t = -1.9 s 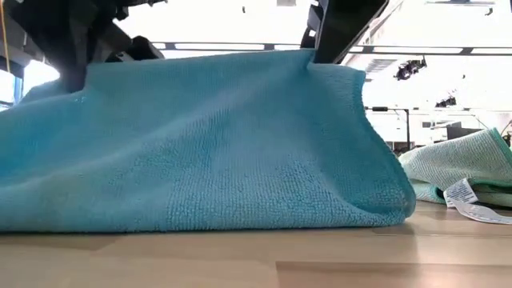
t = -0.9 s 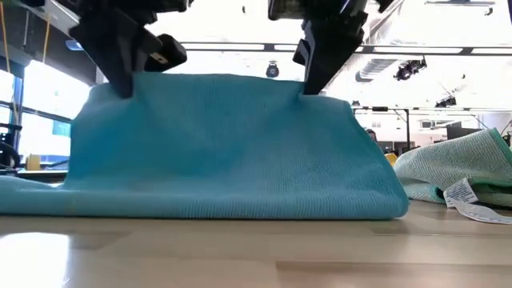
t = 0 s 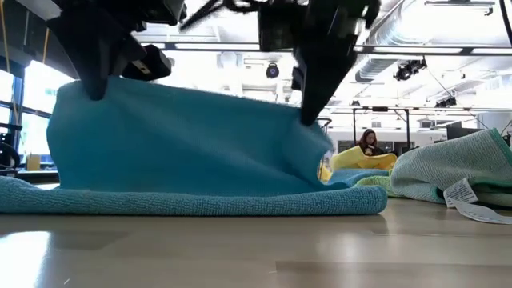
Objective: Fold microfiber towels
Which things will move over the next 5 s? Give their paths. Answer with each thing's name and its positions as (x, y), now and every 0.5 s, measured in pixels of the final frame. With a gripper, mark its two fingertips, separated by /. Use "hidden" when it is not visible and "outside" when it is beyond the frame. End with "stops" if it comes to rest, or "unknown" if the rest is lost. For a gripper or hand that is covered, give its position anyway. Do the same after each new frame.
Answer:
blue microfiber towel: (186, 155) (178, 110) (184, 126) (190, 141) (197, 157) (199, 186) (200, 198) (200, 198) (200, 198) (200, 198) (205, 198)
robot's left gripper: (92, 98)/(92, 97) outside (28, 7)/(27, 7) (96, 91)/(96, 91) (113, 104)/(113, 104) (129, 144)/(118, 147) (103, 143)/(91, 146) (114, 126)/(91, 121) (225, 143)/(220, 142) (207, 189)/(200, 193) (213, 196)/(209, 201)
robot's right gripper: (311, 122)/(311, 122) (360, 30)/(360, 30) (372, 35)/(372, 35) (317, 106)/(317, 106) (311, 120)/(310, 121) (312, 137)/(307, 136) (315, 136)/(312, 136) (367, 137)/(368, 140) (362, 157)/(383, 170) (338, 171)/(364, 184) (343, 185)/(364, 189)

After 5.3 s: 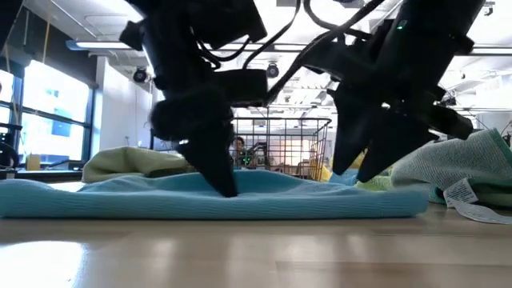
blue microfiber towel: (210, 198) (242, 194) (221, 196) (205, 198) (207, 200) (214, 204) (218, 204) (218, 198) (219, 193) (194, 187) (153, 183)
robot's left gripper: (231, 208)/(231, 213) (244, 202)/(249, 204) (226, 208)/(229, 212) (220, 211)/(223, 214) (221, 210)/(224, 214) (224, 173)/(226, 172) (212, 99)/(213, 87) (206, 38)/(206, 17) outside outside outside
robot's right gripper: (339, 173)/(361, 180) (393, 194)/(419, 198) (399, 173)/(432, 186) (384, 207)/(415, 220) (392, 212)/(398, 215) (395, 177)/(395, 177) (339, 156)/(339, 156) (288, 125)/(288, 125) (243, 97)/(243, 97) (203, 81)/(203, 81) (78, 91)/(78, 91)

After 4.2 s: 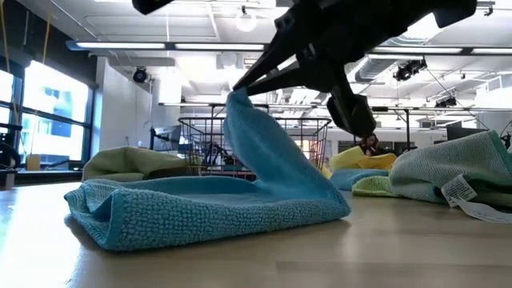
blue microfiber towel: (219, 190) (178, 185) (137, 181) (114, 181) (118, 189) (126, 208) (132, 222) stops
robot's left gripper: outside outside outside outside outside outside outside (139, 1)/outside (153, 89)/(136, 81) (163, 168)/(136, 167) (55, 183)/(13, 188)
robot's right gripper: (236, 93)/(236, 93) (149, 71)/(149, 71) (68, 79)/(68, 79) (21, 26)/(21, 26) outside outside outside (148, 105)/(173, 137) (162, 126)/(183, 149) (183, 148)/(201, 166) (187, 152)/(205, 170)

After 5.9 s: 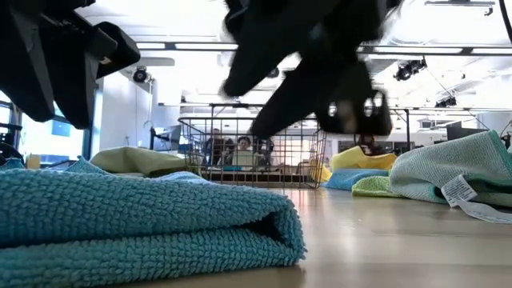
blue microfiber towel: (132, 224) (132, 224) (132, 224) (131, 224) (128, 224) (162, 216) (197, 208) (219, 202) (224, 200) (229, 198) (233, 198)
robot's left gripper: (83, 127)/(49, 121) (97, 121)/(66, 112) (88, 141)/(56, 138) (66, 173)/(30, 178) (62, 187)/(25, 193) (77, 186)/(45, 192) (94, 185)/(67, 192) (146, 155)/(131, 158) (170, 155)/(157, 161) (214, 163)/(201, 166) (201, 196)/(190, 201)
robot's right gripper: (245, 97)/(268, 130) (297, 20)/(311, 42) (285, 107)/(325, 135) (212, 169)/(256, 200) (145, 166)/(190, 212) (171, 194)/(179, 201) (222, 207)/(223, 207) (238, 178)/(241, 179) (282, 117)/(301, 126) (365, 144)/(406, 164) (320, 179)/(355, 206)

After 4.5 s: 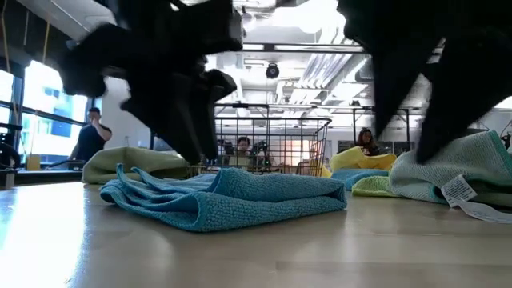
blue microfiber towel: (229, 198) (233, 198) (240, 198) (248, 197) (248, 197) (248, 197) (248, 197) (251, 197) (255, 198) (258, 199) (259, 199)
robot's left gripper: (214, 163)/(201, 166) (201, 196)/(190, 201) (226, 206)/(229, 207) (230, 196)/(237, 196) (237, 189)/(233, 191) (260, 180)/(260, 179) (262, 179)/(264, 179) (254, 209)/(256, 213) (259, 210)/(261, 214) (262, 209)/(264, 212) (262, 208)/(265, 211)
robot's right gripper: (365, 144)/(406, 164) (320, 179)/(355, 206) (300, 192)/(325, 205) (342, 123)/(362, 132) (355, 107)/(392, 128) (337, 147)/(388, 172) (331, 155)/(378, 174) (312, 187)/(355, 217) (314, 178)/(357, 210) (312, 181)/(354, 212) (343, 203)/(357, 212)

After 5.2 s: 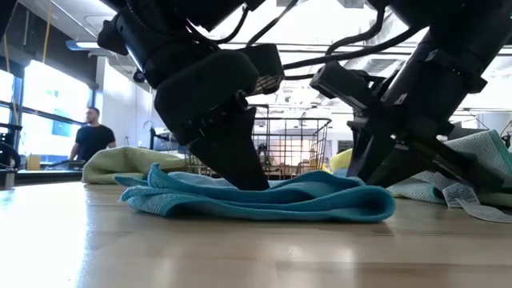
blue microfiber towel: (260, 198) (275, 188) (304, 153) (284, 115) (263, 78) (229, 114) (227, 122) (220, 130) (234, 148) (248, 166) (257, 167)
robot's left gripper: (263, 207)/(267, 210) (269, 138)/(275, 131) (249, 17)/(253, 2) outside outside (216, 10)/(223, 1) (217, 16)/(223, 9) (217, 16)/(223, 9) (217, 16)/(223, 9) (217, 21)/(223, 15) (217, 21)/(223, 15)
robot's right gripper: (348, 206)/(349, 207) (346, 183)/(346, 183) (316, 82)/(316, 82) (270, 16)/(270, 16) (258, 36)/(258, 36) (236, 73)/(236, 73) (234, 80)/(234, 80) (220, 85)/(220, 85) (234, 121)/(234, 121) (257, 146)/(257, 146) (266, 149)/(266, 149)

